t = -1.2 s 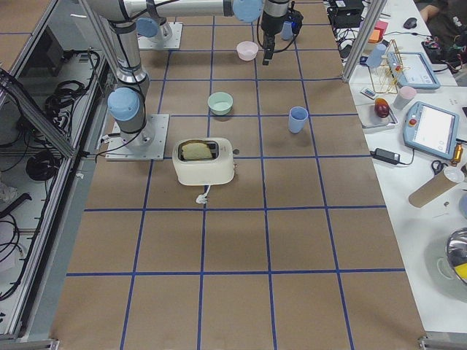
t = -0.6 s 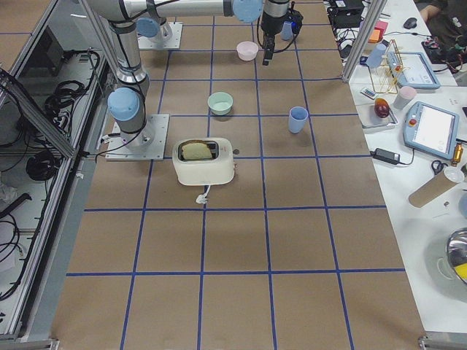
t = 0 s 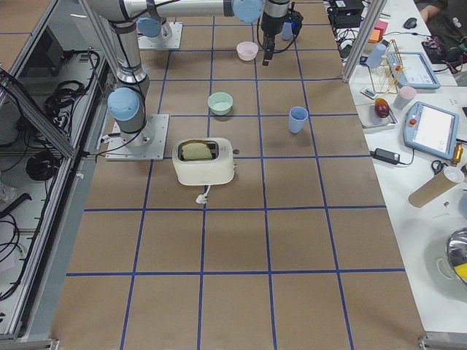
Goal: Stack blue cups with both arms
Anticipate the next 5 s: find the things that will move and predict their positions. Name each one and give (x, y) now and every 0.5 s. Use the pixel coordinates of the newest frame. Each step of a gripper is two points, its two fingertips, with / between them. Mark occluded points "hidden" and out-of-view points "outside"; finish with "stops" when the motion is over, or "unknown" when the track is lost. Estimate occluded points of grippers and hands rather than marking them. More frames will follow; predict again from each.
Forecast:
blue cup: (298, 120) (298, 120) (298, 120) (298, 120) (298, 120) (298, 117) (299, 109) (295, 88) (287, 58) (281, 53) (275, 53)
blue cup: (287, 30) (288, 28) (288, 27) (283, 41) (278, 55) (275, 64) hidden hidden (271, 71) stops
left gripper: outside outside (286, 31)/(286, 28) (281, 42)/(281, 39) (276, 54)/(276, 51) (273, 59)/(273, 56) (272, 50)/(272, 45) outside outside outside outside
right gripper: (266, 66)/(266, 61) (283, 91)/(283, 86) (301, 117)/(300, 111) (301, 122)/(301, 117) (301, 127)/(301, 123) (301, 127)/(301, 123) (302, 117)/(302, 114) (296, 94)/(296, 91) (287, 62)/(287, 59) (280, 58)/(280, 54) (273, 57)/(274, 54)

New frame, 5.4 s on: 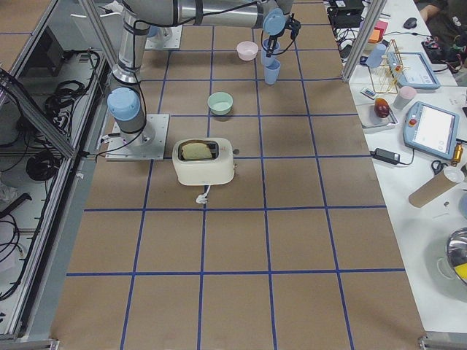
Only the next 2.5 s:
blue cup: (270, 52) (271, 58) (273, 64) stops

